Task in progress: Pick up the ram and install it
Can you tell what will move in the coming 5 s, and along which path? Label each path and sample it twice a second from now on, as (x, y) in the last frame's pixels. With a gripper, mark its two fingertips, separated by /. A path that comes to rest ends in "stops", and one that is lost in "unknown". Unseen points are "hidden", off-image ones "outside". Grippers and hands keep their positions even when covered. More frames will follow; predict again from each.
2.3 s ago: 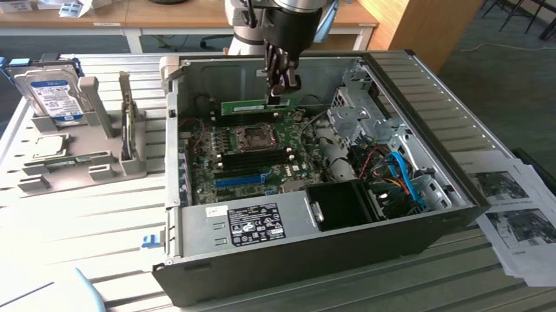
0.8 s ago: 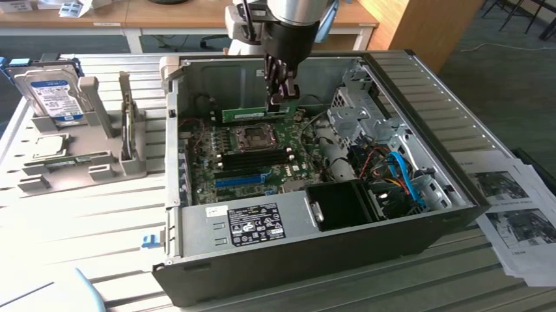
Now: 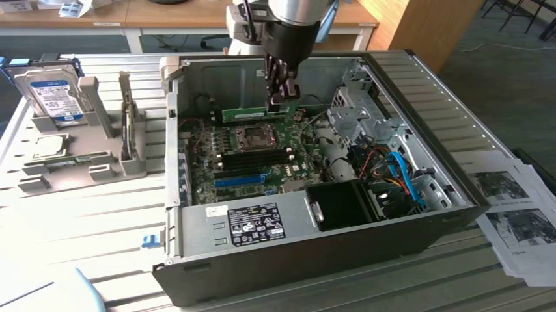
green RAM stick: (256, 114) (257, 114) (257, 114) (257, 114) (258, 115) (258, 117) (258, 119) (258, 120) (258, 122) stops
black robot gripper: (274, 112)/(274, 108) (274, 112)/(274, 108) (275, 112)/(275, 108) (275, 113)/(275, 109) (275, 114)/(275, 111) (275, 116)/(275, 112) (275, 117)/(275, 114) (275, 119)/(275, 115) (275, 120)/(275, 117) stops

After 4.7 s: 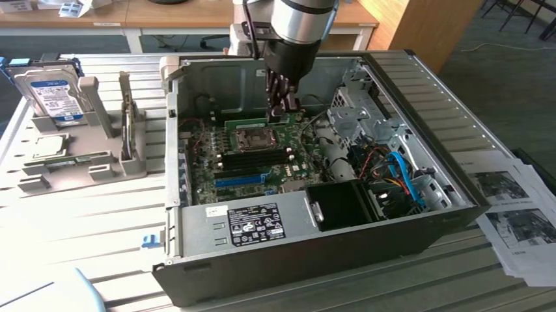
green RAM stick: (258, 125) (258, 127) (258, 129) (258, 132) (258, 133) (259, 135) (259, 136) (259, 138) (259, 139) stops
black robot gripper: (275, 123)/(275, 120) (274, 125)/(274, 122) (274, 128)/(274, 124) (274, 130)/(274, 126) (274, 132)/(274, 128) (274, 133)/(274, 130) (274, 134)/(274, 131) (274, 136)/(274, 132) (274, 137)/(274, 134) stops

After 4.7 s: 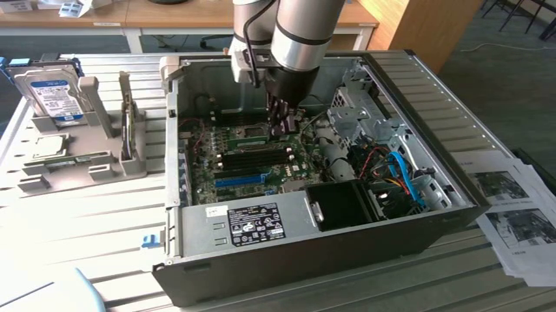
green RAM stick: (260, 142) (259, 143) (258, 143) (257, 144) (257, 146) (257, 148) (257, 150) stops
black robot gripper: (275, 140)/(275, 137) (274, 141)/(274, 137) (273, 142)/(273, 138) (272, 143)/(272, 139) (271, 145)/(271, 141) (271, 147)/(271, 143) (271, 148)/(271, 145) stops

